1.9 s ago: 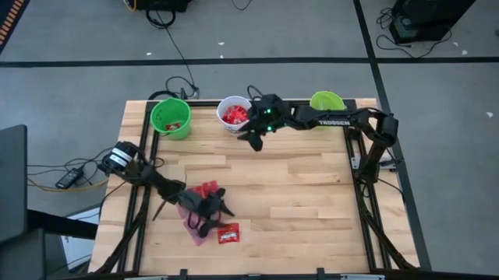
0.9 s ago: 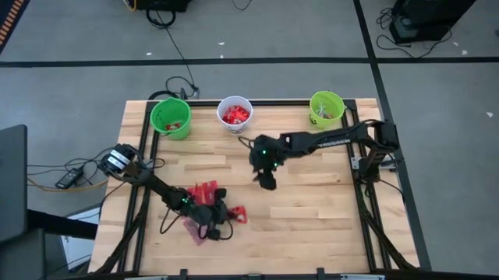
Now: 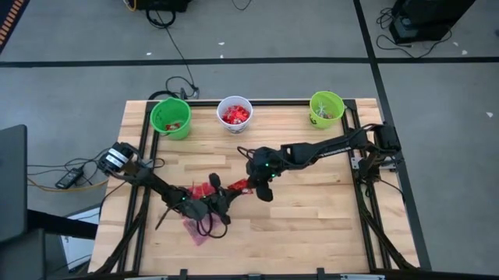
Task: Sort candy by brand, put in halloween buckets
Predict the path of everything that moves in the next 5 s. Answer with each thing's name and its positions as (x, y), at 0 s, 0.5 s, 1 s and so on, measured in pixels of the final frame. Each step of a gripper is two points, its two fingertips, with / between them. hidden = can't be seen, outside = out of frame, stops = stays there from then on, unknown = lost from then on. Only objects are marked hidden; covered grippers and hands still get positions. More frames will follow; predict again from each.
red Skittles packet: (241, 187) (232, 152) (232, 131) (237, 118) (242, 106) stops
red candy bar: (211, 194) (211, 194) (211, 194) (211, 194) (211, 194) (212, 195) (213, 194) (209, 163) (186, 131) (172, 118) hidden
robot's left gripper: (241, 190)/(242, 191) (239, 179)/(242, 186) (228, 169)/(236, 183) (218, 168)/(223, 180) (209, 180)/(213, 190) (211, 189)/(214, 199) (213, 192)/(213, 192) (209, 163)/(209, 163) (186, 130)/(186, 130) (164, 115)/(166, 116) (170, 125)/(177, 129)
robot's right gripper: (247, 189)/(247, 184) (237, 161)/(237, 160) (240, 113)/(240, 113) (241, 113)/(246, 106) (242, 166)/(244, 158) (240, 181)/(240, 173) (241, 183)/(242, 174) (249, 203)/(248, 194) stops

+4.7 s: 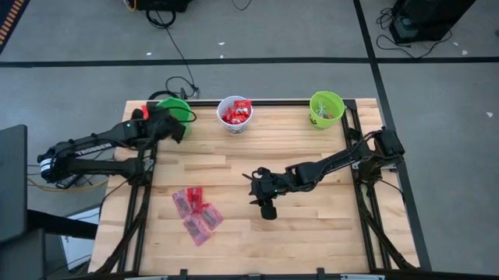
red candy bar: (195, 199) (195, 199) (195, 199) (196, 200) (199, 200) (194, 179) (180, 138) (168, 117) hidden hidden hidden
robot's left gripper: (162, 115)/(168, 118) (181, 139)/(185, 145) (194, 177)/(194, 184) (195, 192)/(196, 199) (197, 191)/(199, 200) (193, 174)/(194, 175) (174, 127)/(175, 127) (156, 108)/(156, 108) (151, 104)/(157, 106) (168, 118)/(174, 123) (188, 146)/(192, 152)

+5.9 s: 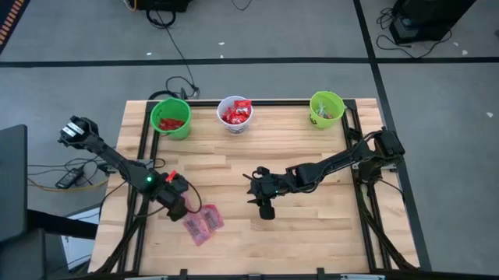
pink candy packet: (183, 205) (185, 198) (187, 191) (179, 159) (168, 121) hidden hidden (172, 124) stops
robot's left gripper: (179, 198)/(182, 204) (177, 195)/(182, 205) (185, 192)/(185, 193) (174, 143)/(175, 144) (159, 114)/(160, 114) (157, 107)/(158, 108) (158, 107)/(166, 110) (200, 148)/(203, 155) (210, 192)/(209, 199) (213, 205)/(211, 213) (212, 205)/(211, 209)

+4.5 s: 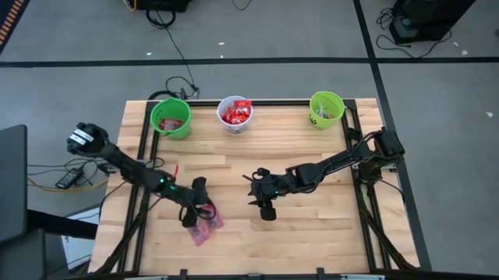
pink candy packet: (211, 218) (215, 209) (218, 201) (208, 162) (183, 122) hidden hidden (174, 123) stops
robot's left gripper: (213, 205)/(211, 213) (212, 205)/(211, 209) (216, 201)/(216, 201) (208, 160)/(208, 160) (177, 113)/(177, 113) (159, 113)/(163, 114) (185, 123)/(190, 127) (204, 161)/(204, 168) (200, 195)/(199, 202) (196, 205)/(196, 211) (198, 212)/(197, 218)
robot's right gripper: (249, 204)/(249, 196) (250, 205)/(249, 196) (249, 205)/(249, 196) (249, 205)/(248, 197) (249, 206)/(249, 197) (249, 206)/(248, 197) (244, 203)/(243, 194) (238, 198)/(238, 189) stops

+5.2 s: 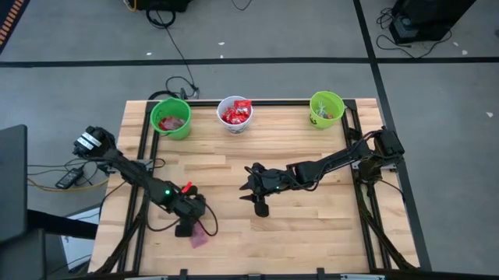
pink candy packet: (196, 233) (195, 231) (195, 202) (197, 136) (171, 109) (172, 121) hidden hidden (172, 122) stops
robot's left gripper: (197, 214)/(196, 220) (194, 220)/(194, 221) (194, 192)/(194, 192) (186, 130)/(186, 130) (158, 108)/(159, 109) (150, 106)/(157, 108) (191, 122)/(195, 128) (214, 143)/(216, 149) (203, 140)/(205, 147) (189, 139)/(191, 146) (186, 139)/(188, 146)
robot's right gripper: (240, 199)/(240, 190) (241, 198)/(241, 189) (241, 198)/(241, 189) (242, 198)/(242, 190) (241, 197)/(241, 188) (241, 197)/(241, 189) (238, 196)/(238, 187) (235, 192)/(235, 182) (256, 168)/(257, 159) (275, 168)/(276, 158) (300, 154)/(300, 147)

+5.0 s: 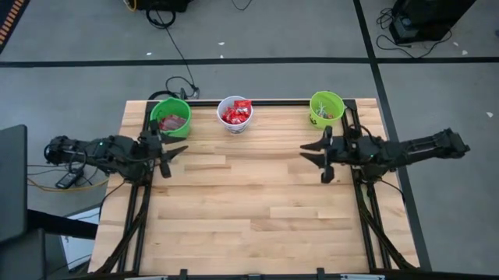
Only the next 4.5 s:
robot's left gripper: (186, 139)/(188, 146) (190, 139)/(192, 145) (180, 141)/(180, 142) (184, 150)/(184, 150) (183, 148)/(183, 148) (185, 149)/(185, 150) (191, 158)/(191, 158) (195, 165)/(195, 165) stops
robot's right gripper: (300, 154)/(300, 147) (304, 151)/(304, 151) (308, 153)/(308, 153) (306, 157)/(306, 157) (310, 156)/(310, 156) stops

